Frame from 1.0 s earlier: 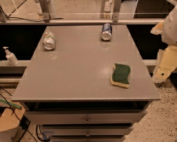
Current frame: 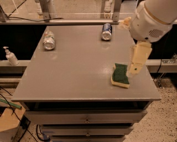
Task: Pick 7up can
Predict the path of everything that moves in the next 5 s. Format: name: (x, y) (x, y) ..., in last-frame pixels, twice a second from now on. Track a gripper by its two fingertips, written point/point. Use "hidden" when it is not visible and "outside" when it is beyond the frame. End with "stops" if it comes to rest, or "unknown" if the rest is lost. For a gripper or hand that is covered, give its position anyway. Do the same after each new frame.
robot gripper: (130, 75)/(119, 27) (117, 71)/(102, 24) (111, 71)/(100, 25) (100, 69)/(94, 25) (87, 64)/(83, 25) (77, 62)/(76, 26) (75, 63)/(74, 27) (69, 63)/(71, 29) (56, 63)/(63, 32) (48, 61)/(59, 34) (43, 57)/(58, 33)

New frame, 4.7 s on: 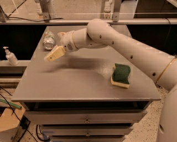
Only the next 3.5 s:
7up can: (49, 40) (49, 40) (49, 40) (49, 40) (49, 40) (47, 38) (46, 36) (47, 30)
robot gripper: (46, 60)/(58, 34) (42, 56)/(57, 32) (39, 53)/(56, 32) (36, 51)/(54, 33) (35, 49)/(51, 34) (39, 44)/(50, 35) (41, 41)/(50, 34) (43, 35)/(51, 28)

